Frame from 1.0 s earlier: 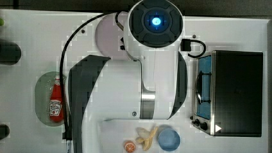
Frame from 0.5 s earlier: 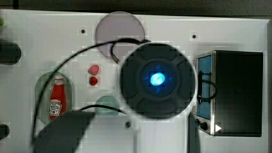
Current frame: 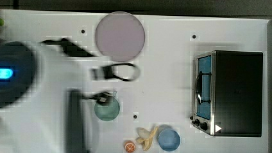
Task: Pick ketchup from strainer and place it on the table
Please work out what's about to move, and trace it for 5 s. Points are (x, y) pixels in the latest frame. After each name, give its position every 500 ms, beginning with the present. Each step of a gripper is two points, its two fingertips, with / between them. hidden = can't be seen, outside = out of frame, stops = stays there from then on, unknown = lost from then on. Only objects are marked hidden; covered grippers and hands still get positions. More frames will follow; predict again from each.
red ketchup bottle: hidden (57, 100) (57, 100) (57, 100) (57, 100) (57, 99) (54, 98) (36, 98) (32, 91) (58, 68) hidden
gripper: (103, 94)/(77, 78) (42, 105)/(14, 100) (36, 106)/(10, 107) (57, 113)/(36, 114) (61, 113)/(41, 112) (63, 106)/(47, 105) (60, 106)/(47, 105) (39, 109)/(23, 106) (30, 106)/(12, 102) (75, 74)/(58, 67) (145, 64)/(133, 53)

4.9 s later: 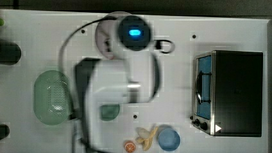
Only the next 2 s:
gripper: (130, 62)/(117, 52) (162, 79)/(151, 67) (147, 90)/(137, 81) (143, 97)/(130, 86) (152, 91)/(138, 79)

